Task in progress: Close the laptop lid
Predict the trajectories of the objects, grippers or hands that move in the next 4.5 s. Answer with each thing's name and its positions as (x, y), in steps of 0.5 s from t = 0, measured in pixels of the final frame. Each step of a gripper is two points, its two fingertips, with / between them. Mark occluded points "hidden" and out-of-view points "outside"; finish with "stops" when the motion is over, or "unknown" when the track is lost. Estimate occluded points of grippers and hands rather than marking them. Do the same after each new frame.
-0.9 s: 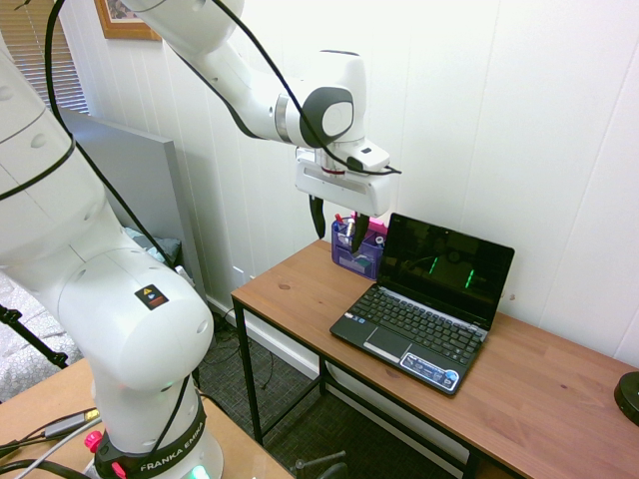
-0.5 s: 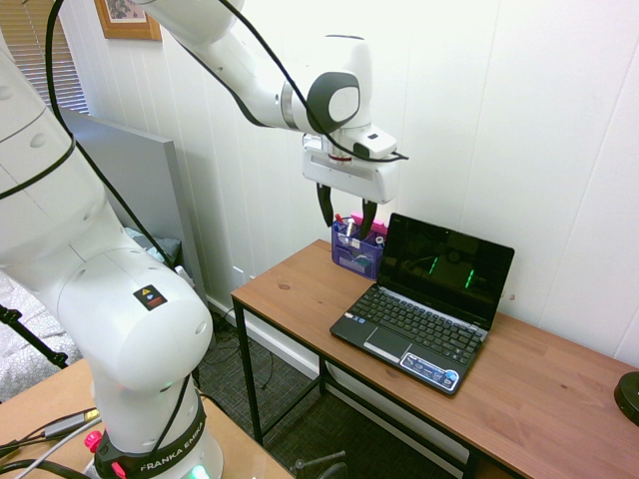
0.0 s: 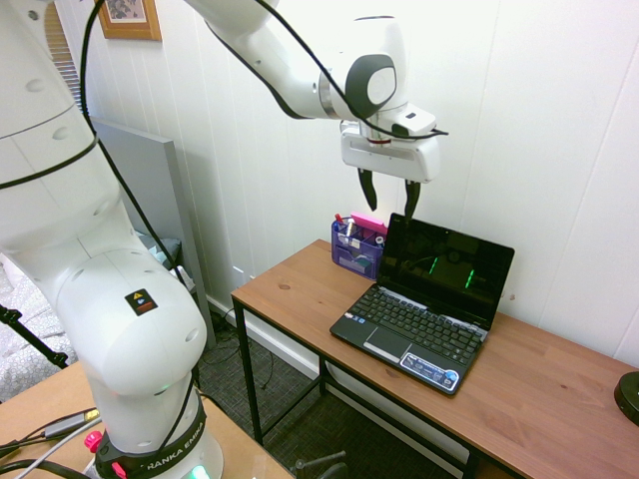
black laptop: (425, 302) (425, 302) (425, 302) (425, 302) (425, 302) (425, 303) (421, 308) (411, 327) (410, 330) (409, 333)
robot gripper: (374, 211)/(406, 224) (417, 205)/(449, 213) (429, 214)/(456, 222) (437, 222)/(456, 228) (442, 228)/(452, 231) (445, 233)/(449, 234) (435, 244)/(439, 245) (411, 282)/(415, 284) (397, 311)/(401, 313) (383, 337)/(387, 339)

